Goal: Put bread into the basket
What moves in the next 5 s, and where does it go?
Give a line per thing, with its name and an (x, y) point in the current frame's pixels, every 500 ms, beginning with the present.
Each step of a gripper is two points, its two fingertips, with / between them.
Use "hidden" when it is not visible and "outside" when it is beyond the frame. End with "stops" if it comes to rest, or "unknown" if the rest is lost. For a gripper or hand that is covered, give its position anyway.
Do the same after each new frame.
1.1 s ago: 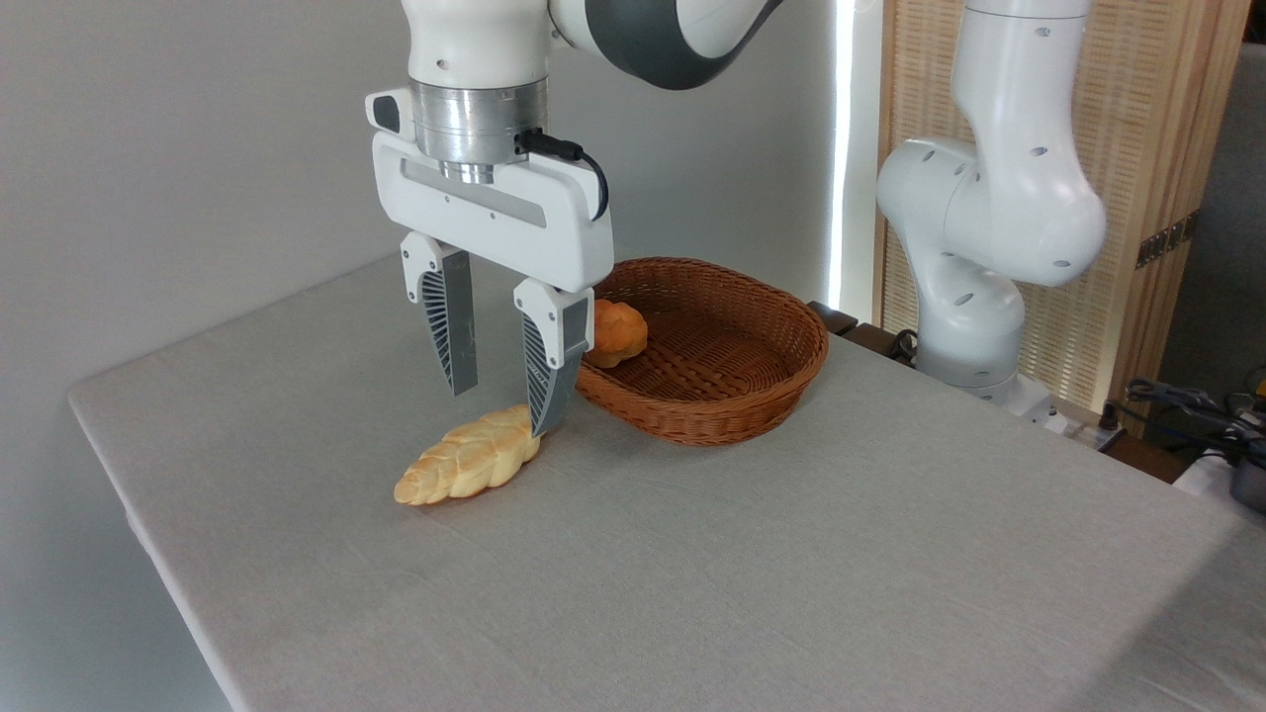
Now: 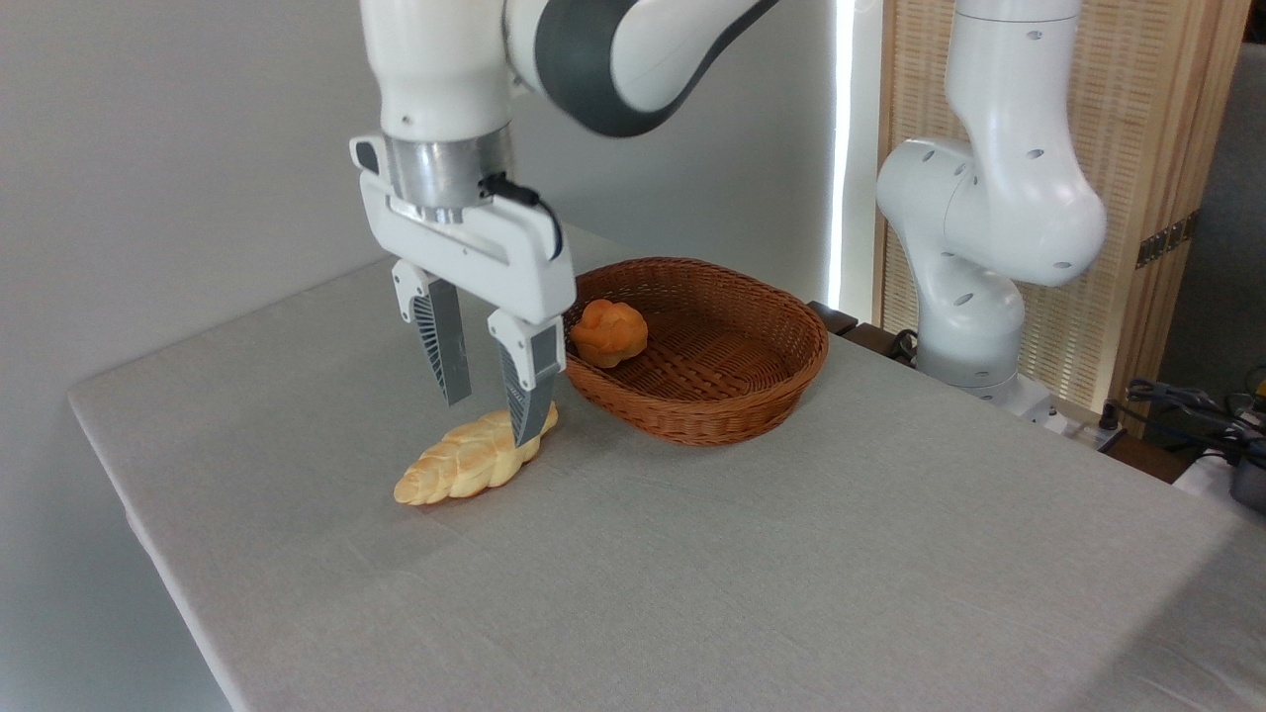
braided bread loaf: (475, 453) (475, 453) (475, 453) (475, 453) (473, 451) (465, 443) (459, 372) (581, 298) (650, 275) (652, 300) (637, 358)
robot gripper: (457, 401)/(526, 443) (455, 421)/(510, 458) (453, 441)/(494, 473) (455, 444)/(492, 473) (456, 445)/(488, 470) (449, 435)/(475, 457) (445, 362)/(473, 382) (559, 286)/(594, 307) (626, 263)/(661, 281) (623, 253)/(666, 277) (583, 253)/(633, 287)

